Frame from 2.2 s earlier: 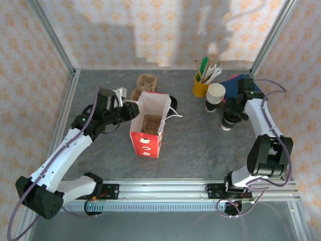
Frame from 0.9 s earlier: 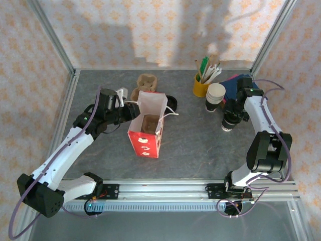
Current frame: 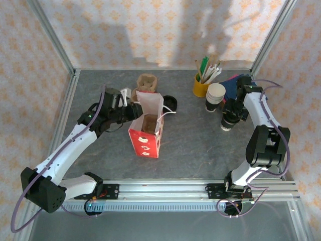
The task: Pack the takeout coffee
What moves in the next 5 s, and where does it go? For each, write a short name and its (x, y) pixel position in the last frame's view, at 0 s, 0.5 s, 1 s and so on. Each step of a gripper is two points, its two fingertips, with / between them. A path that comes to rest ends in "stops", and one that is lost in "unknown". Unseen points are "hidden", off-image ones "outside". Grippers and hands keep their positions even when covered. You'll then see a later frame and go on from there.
red paper bag: (147, 125) (147, 125) (150, 125) (155, 125) (153, 126) (153, 126) (153, 126) (150, 126) stops
black lidded coffee cup: (229, 120) (228, 120) (218, 111) (199, 94) (173, 85) (153, 102) (151, 112) (147, 118) (145, 122) stops
robot's left gripper: (140, 111)/(142, 110) (140, 111)/(143, 110) (141, 110)/(144, 109) (144, 110)/(147, 109) (140, 113)/(141, 112) (135, 112)/(136, 112) (134, 113)/(136, 111) (125, 110)/(131, 105) (105, 102)/(116, 95) (102, 126)/(110, 120) (128, 139)/(133, 135)
robot's right gripper: (226, 113)/(238, 118) (226, 113)/(237, 117) (216, 115)/(227, 119) (200, 90)/(211, 94) (176, 78)/(188, 81) (153, 99)/(166, 100) (148, 109)/(161, 108) (142, 114)/(155, 113) (140, 117)/(153, 116) stops

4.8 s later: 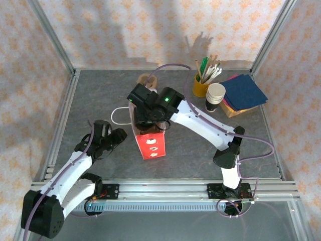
red paper bag: (148, 127) (152, 126) (154, 125) (156, 124) (157, 124) (157, 124) (158, 123) stops
black lidded coffee cup: (145, 123) (148, 124) (153, 122) (157, 120) (157, 121) (156, 122) (158, 122) hidden hidden hidden hidden
robot's left gripper: (119, 139)/(125, 134) (138, 138)/(143, 134) (136, 138)/(142, 134) (123, 132)/(130, 128) (123, 119)/(129, 114) (133, 114)/(138, 111) stops
robot's right gripper: (140, 117)/(152, 116) (143, 119)/(156, 118) (151, 116)/(162, 113) (152, 114)/(163, 110) (151, 117)/(162, 112) (150, 118)/(161, 114) (152, 117)/(163, 113) (154, 121)/(165, 117) (155, 125)/(166, 121) stops

